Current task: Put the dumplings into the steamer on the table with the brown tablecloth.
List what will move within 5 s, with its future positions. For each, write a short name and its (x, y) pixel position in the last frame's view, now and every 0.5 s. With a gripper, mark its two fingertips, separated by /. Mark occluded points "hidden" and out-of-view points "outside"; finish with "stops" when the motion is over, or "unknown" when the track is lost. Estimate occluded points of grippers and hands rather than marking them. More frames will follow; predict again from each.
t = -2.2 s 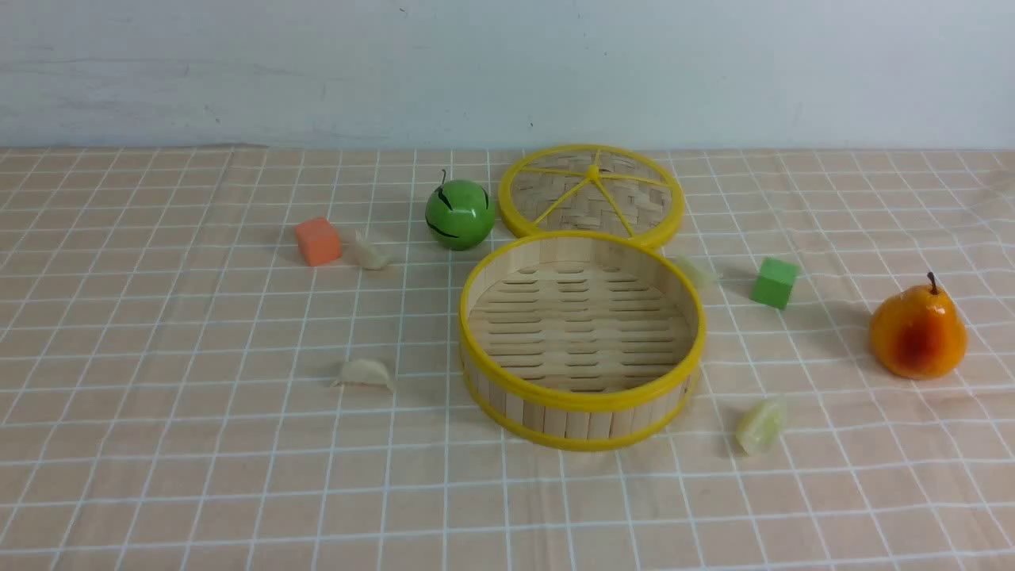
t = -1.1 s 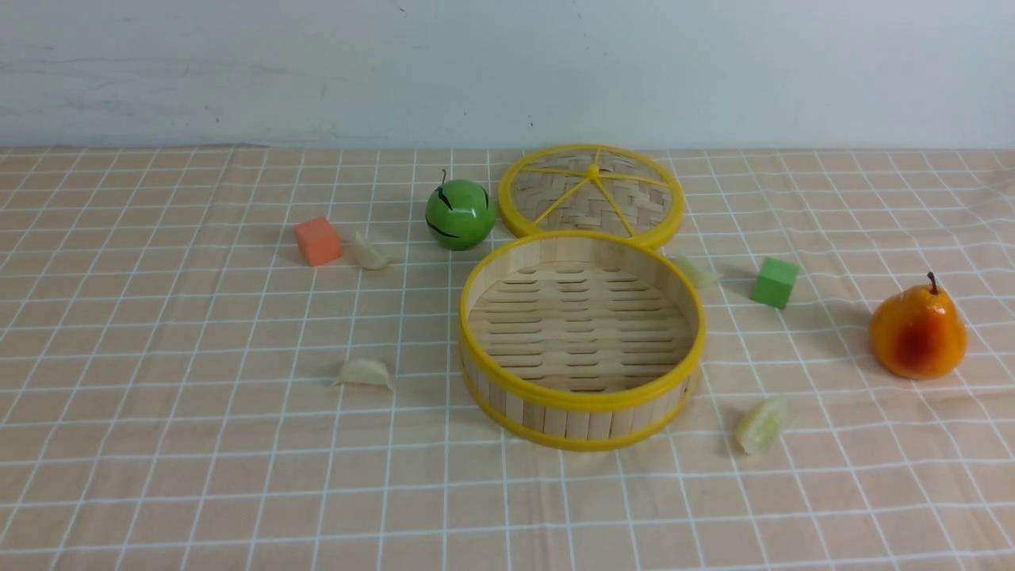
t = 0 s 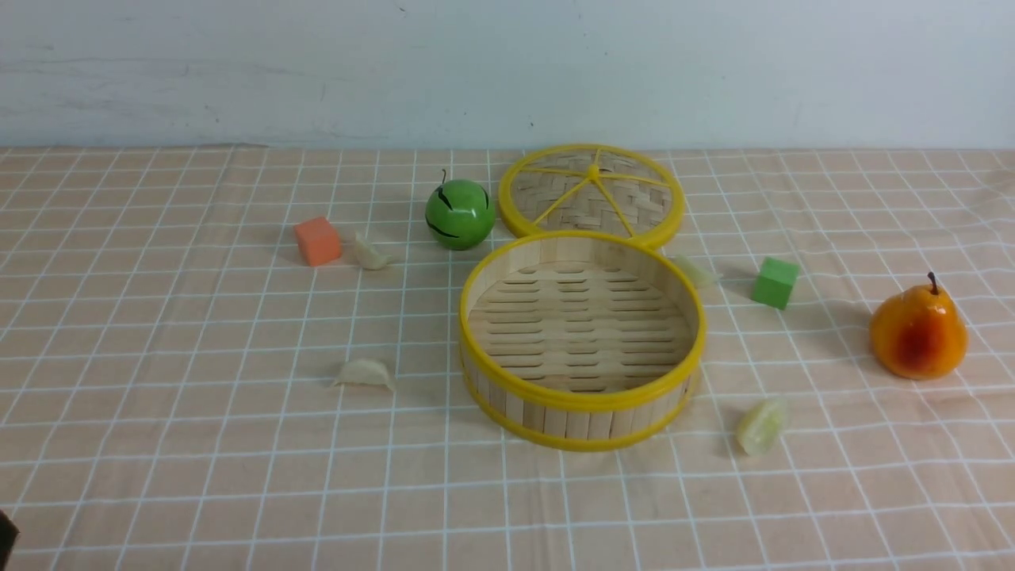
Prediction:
white dumpling: (370, 252) (370, 252) (370, 252) (370, 252) (370, 252) (370, 252) (370, 252) (372, 226) (506, 265) (539, 288) (539, 300)
robot's left gripper: outside/(2, 535) outside outside (97, 420)/(97, 420) (310, 399)/(310, 399) (370, 234)/(412, 232) (351, 237)/(402, 225) (358, 252)/(383, 248) (529, 247)/(558, 250) (532, 307)/(578, 313) (368, 262)/(433, 272)
robot's right gripper: outside outside outside outside outside outside outside outside (783, 473)/(789, 468) (798, 469)/(805, 465) (802, 485)/(810, 481)

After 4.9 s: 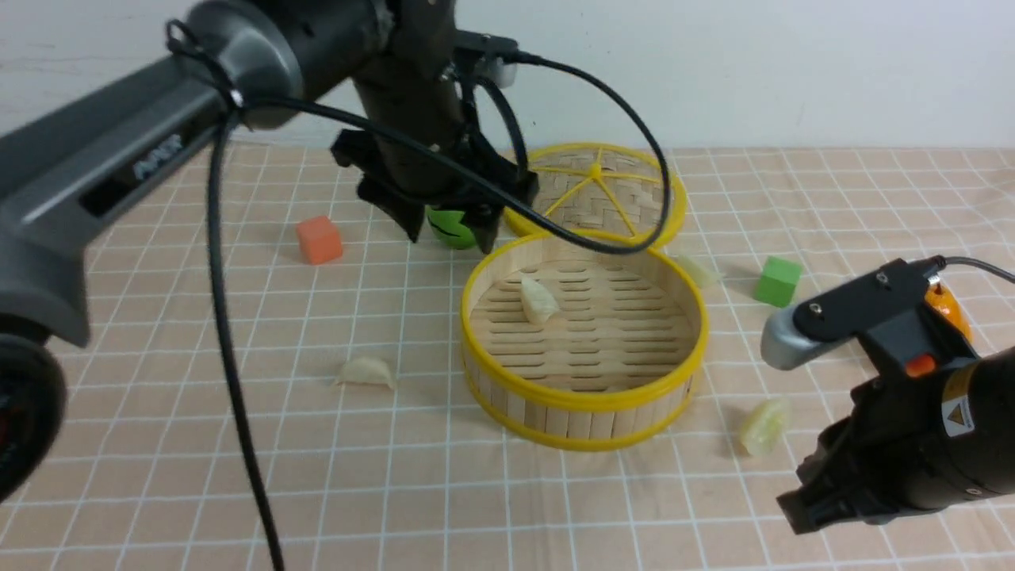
white dumpling: (366, 374) (366, 374) (366, 374) (366, 374) (365, 365) (364, 353) (363, 345) (359, 349) (356, 353) (353, 360) (427, 333)
robot's left gripper: (424, 226)/(490, 242) (339, 365)/(395, 349) (338, 364)/(377, 353) (338, 360)/(374, 353) (331, 375)/(365, 373) (343, 313)/(378, 304) (332, 348)/(388, 331) (344, 339)/(367, 336) (331, 343)/(374, 336) (340, 356)/(370, 352) (368, 292)/(392, 288)
robot's right gripper: (803, 483)/(810, 479) (783, 474)/(792, 470) (780, 469)/(789, 464) (779, 469)/(789, 464) (777, 468)/(790, 462) (775, 466)/(789, 459) (767, 470)/(782, 463) stops

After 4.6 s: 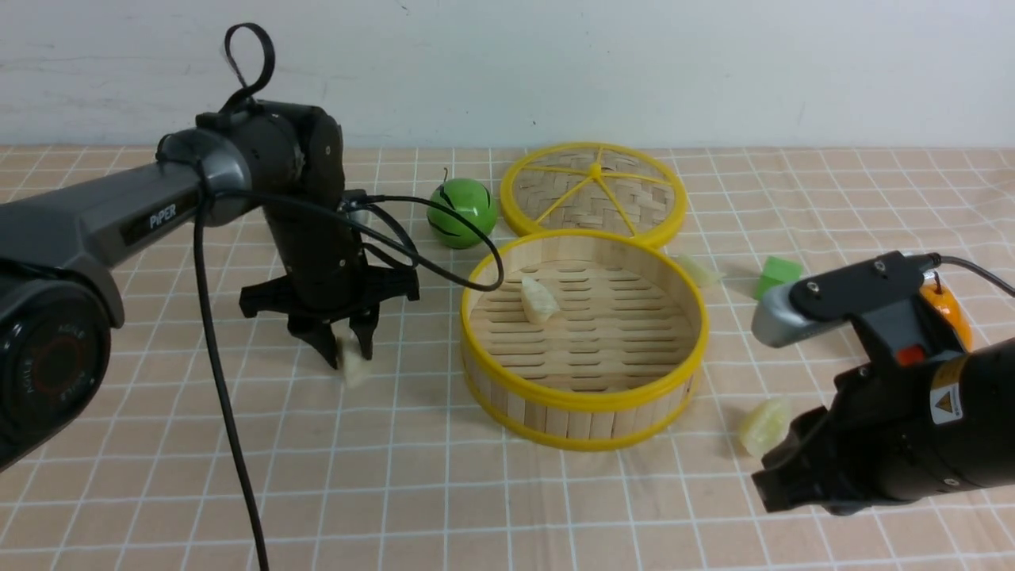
white dumpling: (352, 363) (454, 322) (514, 314) (526, 343) (547, 347) stops
pale green dumpling: (695, 274) (695, 274) (695, 274) (695, 274) (695, 274) (695, 274) (694, 274) (693, 274) (692, 273) (673, 264) (652, 254)
robot's left gripper: (342, 357)/(371, 353) (383, 294)/(406, 290) (533, 315)/(556, 318) (512, 342)/(551, 350) (521, 123)/(560, 123) (178, 43)/(217, 52) (33, 299)/(73, 312) (5, 472)/(12, 474) (101, 512)/(101, 512) (98, 492)/(98, 492) (98, 491)/(98, 491)
robot's right gripper: (766, 474)/(785, 466) (765, 474)/(785, 465) (763, 472)/(784, 463) (765, 469)/(787, 460) (763, 475)/(787, 464) (755, 476)/(781, 465) (843, 390)/(876, 384) (754, 251)/(796, 243) (670, 254)/(705, 251) (670, 279)/(693, 275) (667, 209)/(691, 207)

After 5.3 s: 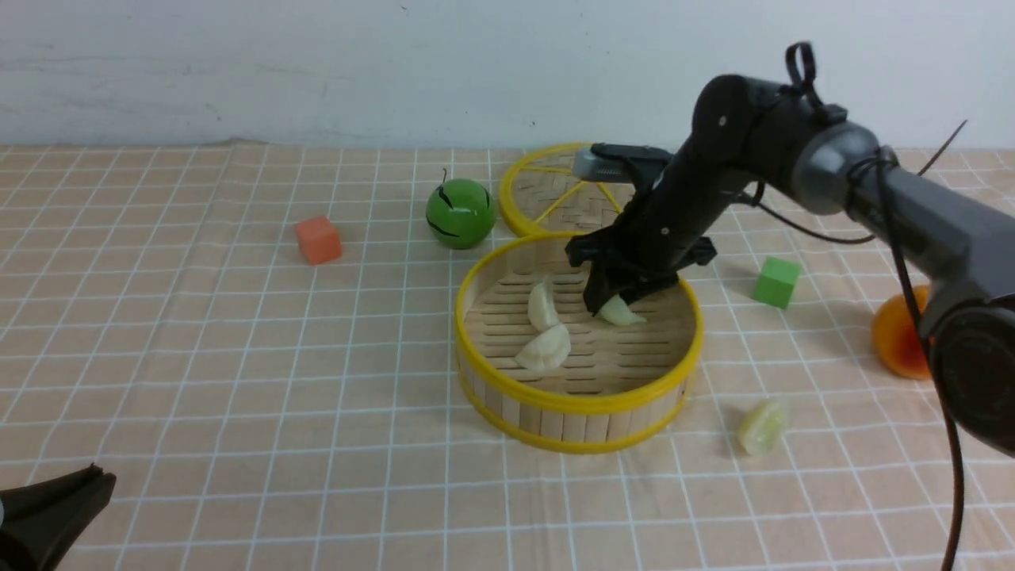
pale green dumpling: (761, 425) (761, 425) (761, 425) (761, 425) hidden hidden hidden (585, 330) stops
robot's right gripper: (591, 303)/(613, 303) (586, 231)/(647, 234) (788, 258)/(870, 243) (729, 417)/(799, 424) (731, 429)/(761, 429) (735, 297)/(766, 297) (592, 330)/(619, 326) (627, 201)/(691, 192) outside (984, 447)/(986, 446) (993, 523)/(995, 523)

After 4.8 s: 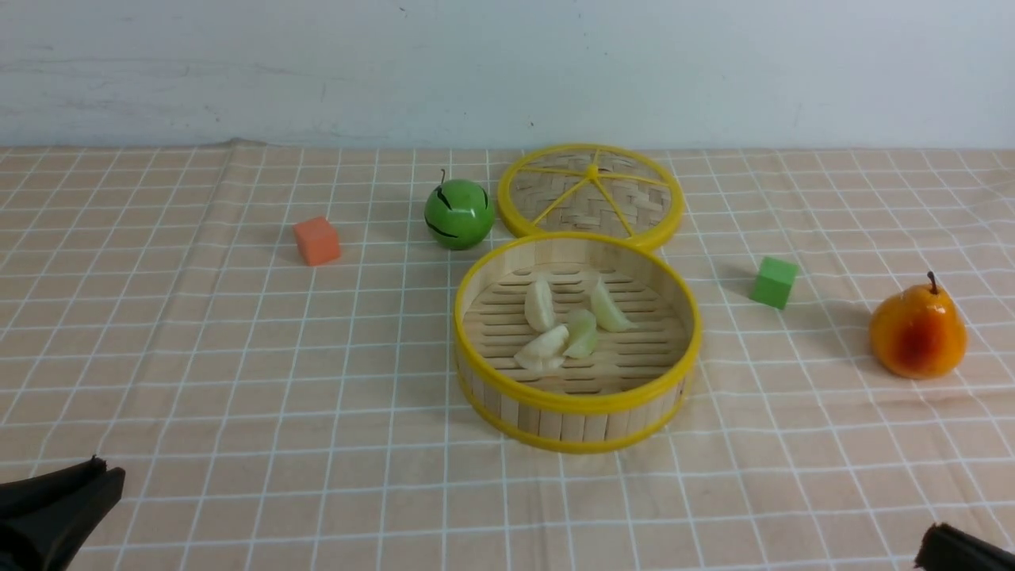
robot's left gripper: (103, 479)/(113, 484) (101, 479)/(114, 486) (98, 481)/(112, 489) (97, 481)/(112, 489) (96, 481)/(113, 490) (92, 484)/(111, 494) outside outside outside stops
robot's right gripper: (921, 547)/(923, 546) outside outside outside stops

